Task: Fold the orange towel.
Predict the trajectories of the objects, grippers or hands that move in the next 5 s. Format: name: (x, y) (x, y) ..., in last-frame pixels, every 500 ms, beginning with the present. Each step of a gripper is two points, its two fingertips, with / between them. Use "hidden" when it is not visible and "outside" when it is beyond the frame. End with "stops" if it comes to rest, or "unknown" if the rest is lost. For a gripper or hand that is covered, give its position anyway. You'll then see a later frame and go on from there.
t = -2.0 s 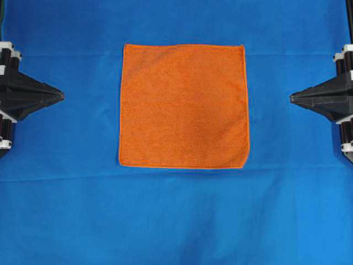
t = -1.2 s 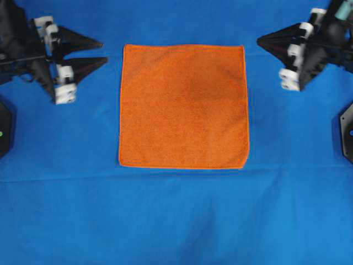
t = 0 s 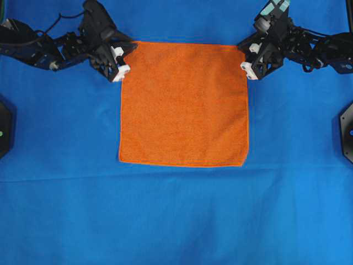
orange towel: (184, 105) (184, 104) (184, 102) (185, 122) (185, 127) (184, 133) (184, 137) (184, 137) (184, 136) stops
robot's left gripper: (135, 43)/(137, 47) (134, 45)/(135, 47) (128, 42)/(129, 45) (127, 87)/(128, 90) (125, 144)/(125, 148) (133, 146)/(131, 162) (132, 131)/(130, 160) (128, 104)/(129, 132) (128, 99)/(131, 125) (130, 94)/(133, 118) (131, 104)/(132, 106)
robot's right gripper: (236, 48)/(241, 42) (236, 44)/(241, 37) (239, 44)/(244, 37) (242, 88)/(246, 79) (244, 134)/(246, 125) (242, 143)/(244, 133) (242, 154)/(247, 124) (245, 117)/(254, 88) (237, 114)/(248, 87) (238, 113)/(246, 93) (239, 109)/(242, 101)

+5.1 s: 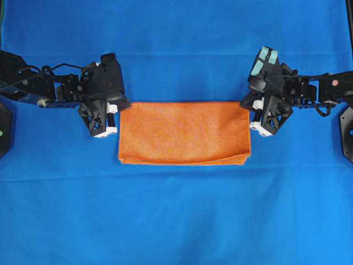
orange towel: (185, 133) (185, 120) (189, 100) (194, 95) (206, 93) (220, 90) (234, 86) (232, 93) (211, 101) (205, 102) (199, 103)
robot's left gripper: (132, 104)/(132, 106) (128, 94)/(128, 96) (124, 85)/(125, 87) (129, 97)/(129, 100) (168, 132)/(168, 135) (204, 140)/(204, 143) (234, 143)/(234, 146) (240, 151)/(239, 154) (191, 158)/(191, 160) (189, 153)/(188, 168) (182, 142)/(179, 168)
robot's right gripper: (239, 110)/(242, 101) (243, 94)/(247, 84) (254, 86)/(258, 76) (254, 76)/(258, 66) (236, 29)/(242, 20) (203, 4)/outside (228, 7)/outside (234, 21)/(240, 11) (187, 34)/(191, 24) (185, 37)/(190, 25) (182, 45)/(193, 17)

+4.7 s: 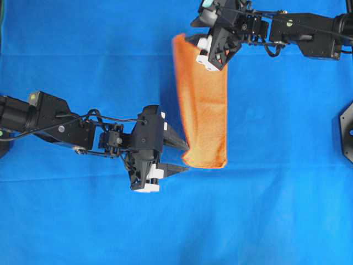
orange towel: (202, 101) (197, 104) (194, 105) (194, 105) (194, 105) (194, 104) (195, 103) (194, 96) (193, 85) (193, 92) (193, 102)
robot's left gripper: (190, 150)/(188, 171) (165, 131)/(162, 157) (122, 81)/(124, 108) (110, 71)/(113, 97) (133, 48)/(140, 79) (163, 30)/(176, 58) (170, 39)/(178, 54) (174, 47)/(175, 49) (172, 28)/(173, 30) (172, 26)/(173, 28) (170, 65)/(170, 67)
robot's right gripper: (181, 46)/(193, 17) (189, 42)/(201, 13) (234, 67)/(243, 34) (249, 81)/(258, 50) (241, 61)/(254, 31) (221, 56)/(236, 32) (216, 57)/(228, 39) (218, 54)/(223, 46) (218, 34)/(223, 26) (221, 31)/(226, 23) (225, 71)/(229, 61)

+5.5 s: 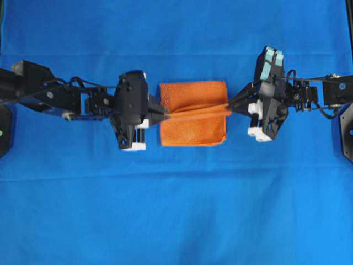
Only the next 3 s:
robot's left gripper: (170, 117)/(170, 119) (168, 121)/(168, 127) (161, 113)/(160, 137) (112, 92)/(110, 122) (53, 88)/(50, 118) (47, 95)/(45, 124) (47, 95)/(45, 124)
robot's right gripper: (228, 113)/(230, 102) (223, 126)/(225, 116) (222, 139)/(226, 109) (266, 113)/(271, 75) (301, 114)/(304, 76) (300, 123)/(301, 87) (300, 123)/(301, 87)

